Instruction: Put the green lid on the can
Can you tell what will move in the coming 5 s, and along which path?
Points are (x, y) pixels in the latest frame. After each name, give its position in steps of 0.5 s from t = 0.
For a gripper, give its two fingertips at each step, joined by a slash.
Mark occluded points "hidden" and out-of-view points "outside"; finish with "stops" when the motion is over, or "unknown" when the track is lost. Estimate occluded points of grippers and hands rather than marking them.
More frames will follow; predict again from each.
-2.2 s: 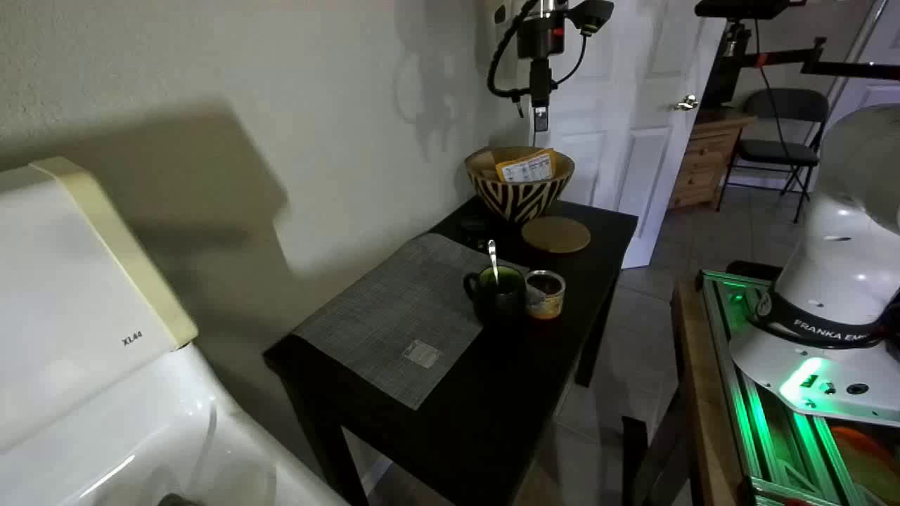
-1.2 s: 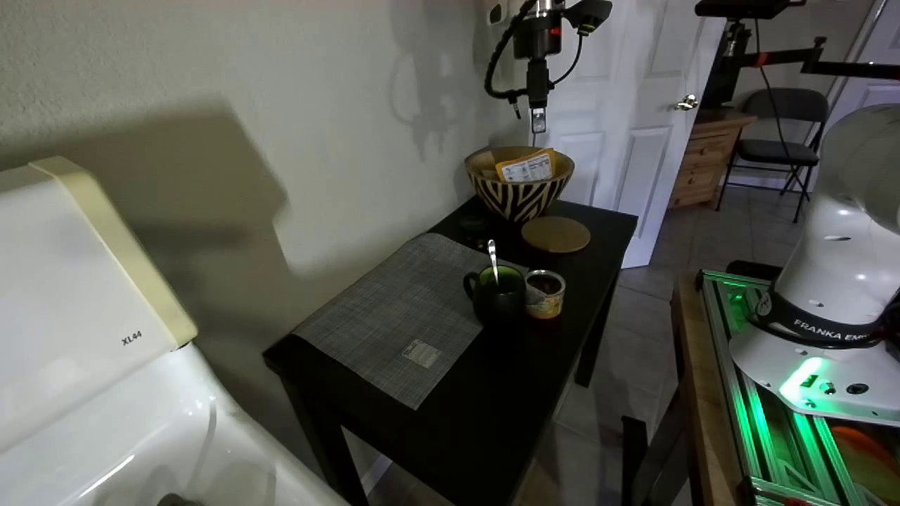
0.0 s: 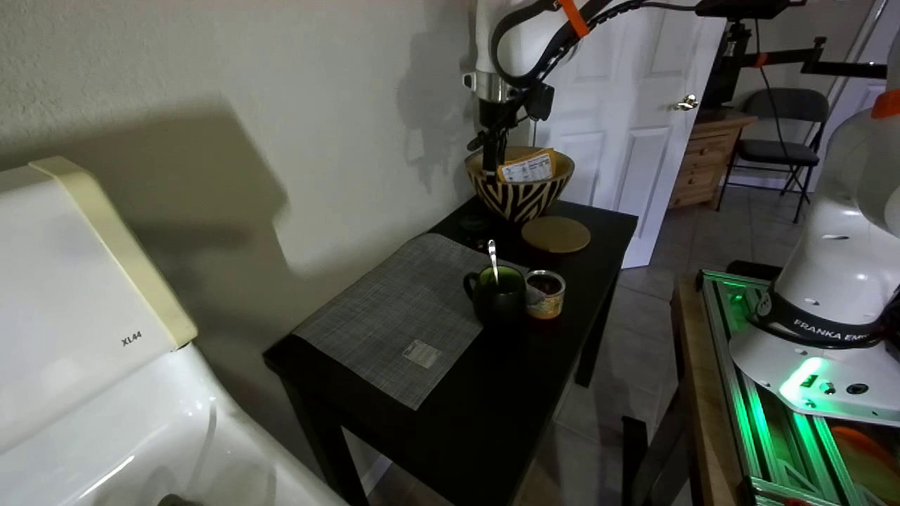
gripper: (499, 164)/(492, 182) (490, 159)/(483, 179) (475, 188)/(469, 213) (467, 200)/(460, 225) (454, 213)/(449, 239) (459, 218)/(452, 244) (462, 214)/(454, 240) (470, 214)/(460, 239) (471, 218)/(460, 242) stops

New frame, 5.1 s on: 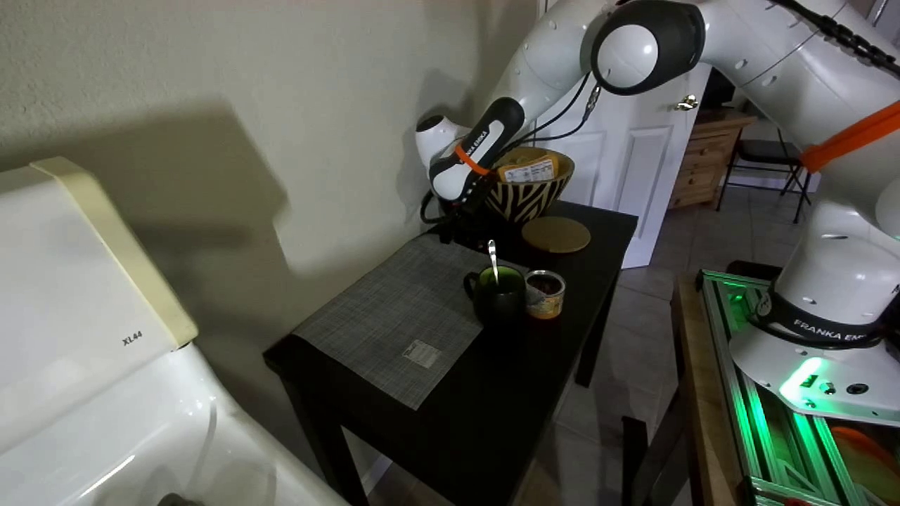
green lid: hidden hidden (459, 237) (448, 247) (455, 247) (462, 247) (463, 247) (464, 241) (472, 223) (495, 209) (518, 203)
grey woven placemat: (409, 315) (407, 322) (406, 339) (408, 362) stops
gripper: (472, 225)/(458, 246) (471, 229)/(457, 248) (457, 243)/(444, 260) (446, 258)/(436, 277) (459, 257)/(447, 278) (459, 251)/(454, 265) (459, 254)/(458, 256) (456, 247)/(456, 248) (467, 223)/(467, 224) (506, 197)/(507, 199) (512, 201)/(512, 202)

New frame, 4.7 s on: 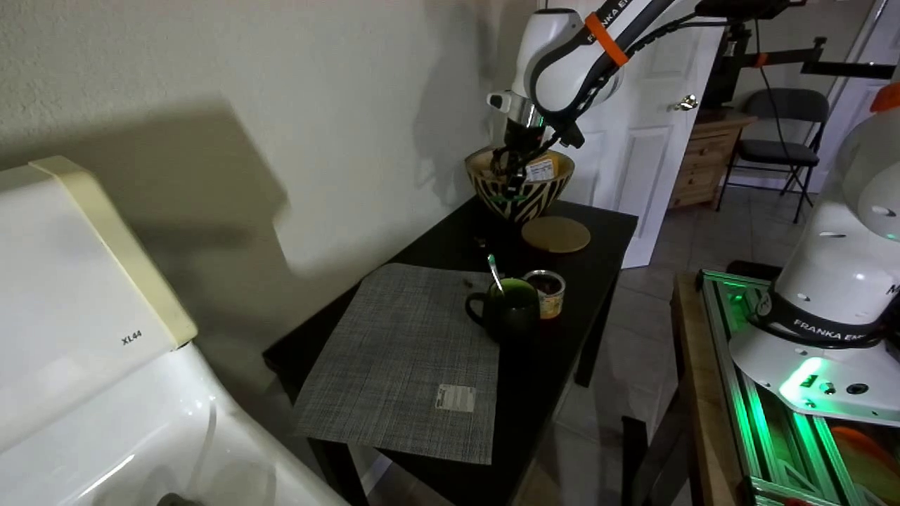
green lid: (508, 201) (527, 205) (534, 196) (526, 197) (508, 214) (521, 234) (532, 249) (534, 258) (534, 263) (533, 268) (530, 274)
gripper: (508, 196)/(508, 198) (528, 207)/(529, 209) (542, 194)/(542, 196) (532, 195)/(533, 197) (517, 214)/(518, 217) (529, 238)/(529, 240) (541, 254)/(541, 257) (550, 257)/(551, 260) (550, 263)/(550, 266) (540, 269)/(541, 271) (537, 281)/(538, 284)

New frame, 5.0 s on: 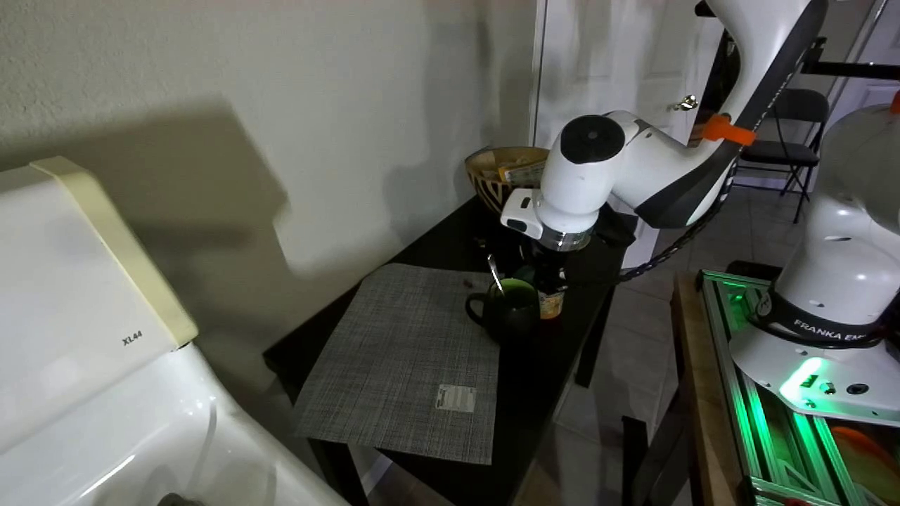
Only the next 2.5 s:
gripper: (537, 281)/(538, 284) (537, 294)/(538, 297) (540, 294)/(542, 296) (540, 284)/(541, 286) (539, 285)/(543, 294) (534, 262)/(547, 294)

